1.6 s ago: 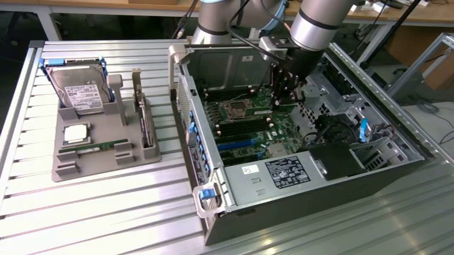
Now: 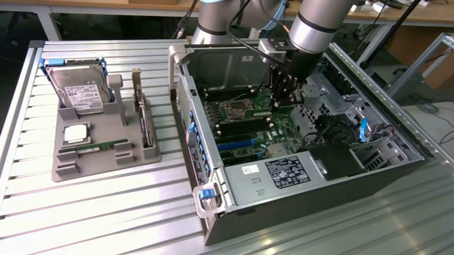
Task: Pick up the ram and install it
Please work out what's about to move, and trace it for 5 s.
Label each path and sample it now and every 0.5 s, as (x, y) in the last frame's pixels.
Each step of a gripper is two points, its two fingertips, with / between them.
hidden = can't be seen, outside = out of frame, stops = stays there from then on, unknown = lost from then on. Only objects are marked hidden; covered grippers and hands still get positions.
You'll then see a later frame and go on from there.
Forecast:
green RAM stick: (268, 112) (265, 114) (261, 115) (258, 117) (254, 118) (250, 120) (249, 122) (247, 124) stops
gripper: (272, 108)/(272, 109) (271, 109)/(272, 110) (267, 110)/(268, 111) (262, 112)/(262, 113) (257, 114)/(257, 115) (252, 116)/(253, 117) (251, 118)/(252, 119) (250, 120)/(251, 121) stops

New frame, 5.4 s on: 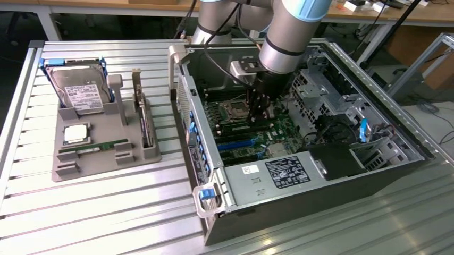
gripper: (249, 122)/(250, 123) (249, 122)/(250, 123) (249, 123)/(249, 124) (248, 123)/(249, 124) (248, 123)/(248, 124) (248, 122)/(249, 125) (250, 117)/(252, 120) (253, 117)/(253, 117) (267, 115)/(267, 115) (278, 114)/(278, 114) (284, 111)/(284, 111)

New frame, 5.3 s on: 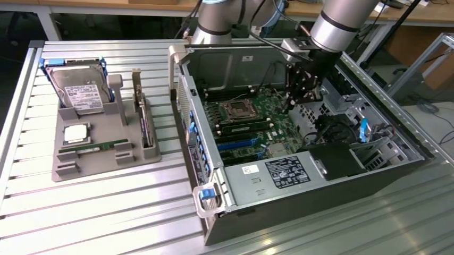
gripper: (288, 107)/(288, 107) (288, 106)/(288, 106) (285, 107)/(285, 107) (276, 112)/(276, 112) (271, 117)/(271, 117) (269, 121)/(269, 121) (270, 120)/(270, 120) (264, 119)/(264, 119) (250, 121)/(250, 121) (235, 124)/(235, 124) (228, 126)/(228, 127)

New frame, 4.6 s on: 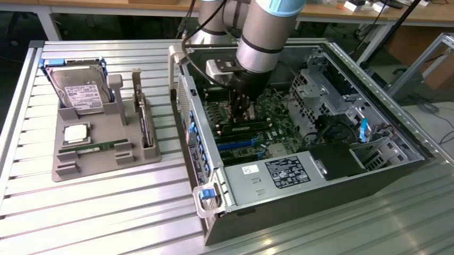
gripper: (231, 124)/(231, 124) (227, 127)/(227, 127) (228, 125)/(228, 125) (235, 122)/(235, 122) (257, 119)/(257, 119) (280, 116)/(280, 116) (289, 110)/(289, 110) (293, 104)/(293, 104) stops

